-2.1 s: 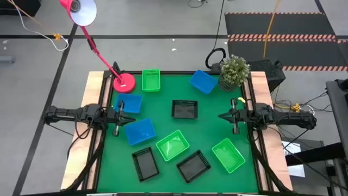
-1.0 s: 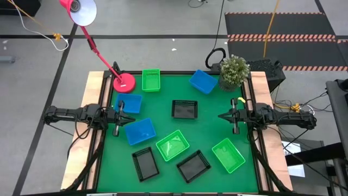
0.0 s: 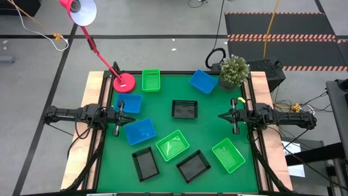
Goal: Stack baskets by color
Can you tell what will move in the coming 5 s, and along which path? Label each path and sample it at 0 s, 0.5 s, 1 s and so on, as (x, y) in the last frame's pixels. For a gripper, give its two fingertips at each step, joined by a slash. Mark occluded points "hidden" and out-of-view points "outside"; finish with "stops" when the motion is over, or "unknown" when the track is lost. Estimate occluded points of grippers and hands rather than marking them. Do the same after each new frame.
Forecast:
robot's left gripper: (135, 120)/(135, 121) (135, 120)/(135, 121) (134, 116)/(134, 117) (129, 103)/(128, 103) (125, 90)/(125, 90) (126, 81)/(126, 81) (135, 84)/(135, 85) (138, 85)/(138, 86) (139, 86)/(139, 86) (139, 84)/(139, 84) (141, 86)/(141, 86)
robot's right gripper: (218, 117)/(218, 117) (218, 117)/(218, 117) (218, 117)/(218, 117) (218, 117)/(218, 117) (218, 117)/(218, 117) (218, 117)/(218, 117) (219, 116)/(219, 116) (227, 108)/(227, 108) (233, 86)/(233, 86) (211, 75)/(211, 75) (202, 82)/(202, 82)

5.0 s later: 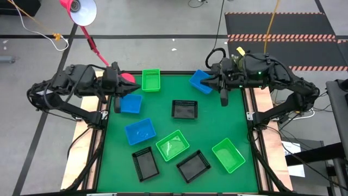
blue plastic basket: (140, 131) (140, 131) (140, 131) (140, 131) (140, 131) (140, 131) (141, 131) (141, 131) (139, 125) (132, 108) (128, 99)
robot's left gripper: (141, 86)/(141, 86) (156, 88)/(156, 89) (164, 101)/(164, 101) (144, 112)/(147, 114) (130, 125)/(136, 128) (127, 123)/(134, 130) (132, 123)/(135, 127) (135, 125)/(135, 126) (134, 116)/(134, 116) (130, 97)/(129, 97) (123, 86)/(123, 86)
robot's right gripper: (202, 82)/(202, 82) (214, 80)/(214, 80) (220, 84)/(220, 84) (217, 91)/(217, 91) (215, 94)/(215, 94) (215, 94)/(215, 94) (215, 94)/(215, 93) (214, 92)/(214, 92) stops

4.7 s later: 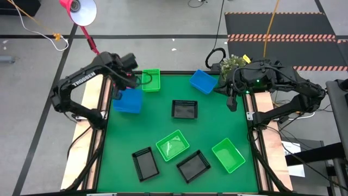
robot's left gripper: (125, 89)/(125, 89) (125, 86)/(124, 86) (126, 87)/(126, 87) (126, 92)/(126, 92) (126, 93)/(126, 93) (127, 94)/(127, 94) (126, 93)/(126, 95) (127, 87)/(127, 91) (136, 96)/(137, 101) (153, 110)/(155, 115) (168, 116)/(170, 121)
robot's right gripper: (214, 90)/(214, 90) (214, 89)/(214, 89) (214, 89)/(214, 89) (214, 89)/(214, 89) (214, 89)/(214, 89) (214, 89)/(214, 89) (214, 89)/(214, 89) (214, 89)/(214, 89) (216, 97)/(216, 97) (223, 122)/(225, 119) (237, 139)/(242, 135)

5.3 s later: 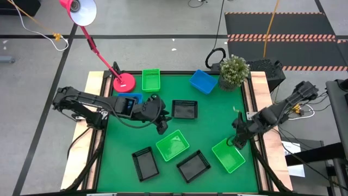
green plastic basket: (228, 155) (228, 155) (226, 154) (209, 133) (193, 111) (185, 91) (178, 74) (178, 70) (178, 70) (178, 73) (177, 76)
robot's left gripper: (169, 113)/(172, 118) (170, 114)/(172, 119) (171, 110)/(173, 115) (175, 96)/(178, 104) (164, 87)/(170, 97) (163, 85)/(168, 91) (160, 71)/(169, 75) (167, 70)/(176, 75) (170, 71)/(171, 71) (168, 72)/(168, 72) (168, 76)/(168, 76)
robot's right gripper: (235, 146)/(240, 141) (235, 151)/(237, 149) (232, 149)/(233, 149) (217, 128)/(217, 128) (199, 109)/(199, 109) (188, 85)/(188, 85) (186, 76)/(187, 76) (186, 70)/(186, 70) (185, 70)/(186, 70) (181, 76)/(185, 74) (184, 82)/(189, 79)

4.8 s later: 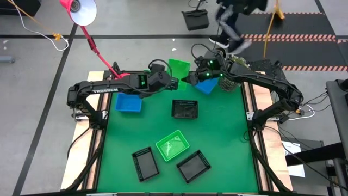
green plastic basket: (178, 75) (175, 78) (157, 74) (155, 73) (152, 72) (150, 70) (150, 73) (150, 75) (150, 78) stops
robot's left gripper: (168, 74)/(169, 74) (164, 77)/(165, 78) (149, 73)/(150, 73) (147, 69)/(147, 69) (147, 71)/(147, 71) (142, 72)/(142, 72) (141, 74)/(141, 74) (142, 75)/(142, 75) (143, 78)/(144, 77) (141, 76)/(145, 75) (148, 71)/(151, 71)
robot's right gripper: (181, 80)/(185, 78) (185, 81)/(192, 78) (199, 90)/(202, 84) (206, 92)/(207, 84) (204, 86)/(207, 80) (201, 80)/(205, 74) (196, 76)/(199, 73) (196, 76)/(199, 73) (196, 76)/(199, 73) (196, 76)/(199, 74) (195, 82)/(199, 80)

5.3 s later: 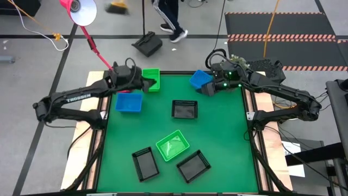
black plastic basket: (145, 164) (145, 164) (145, 164) (145, 164) (145, 164) (147, 162) (154, 138) (167, 106) (170, 91) (172, 86) (174, 87)
robot's left gripper: (155, 80)/(157, 82) (163, 115)/(164, 118) (145, 147)/(148, 155) (143, 148)/(144, 155) (144, 150)/(144, 152) (144, 149)/(144, 149) (148, 128)/(148, 128) (156, 97)/(157, 97) (158, 86)/(158, 86) (160, 84)/(160, 84) (163, 88)/(164, 88)
robot's right gripper: (196, 90)/(201, 86) (205, 106)/(207, 98) (210, 109)/(210, 100) (212, 109)/(212, 100) (213, 108)/(213, 99) (213, 107)/(213, 98) (211, 100)/(214, 91) (210, 95)/(216, 87) stops

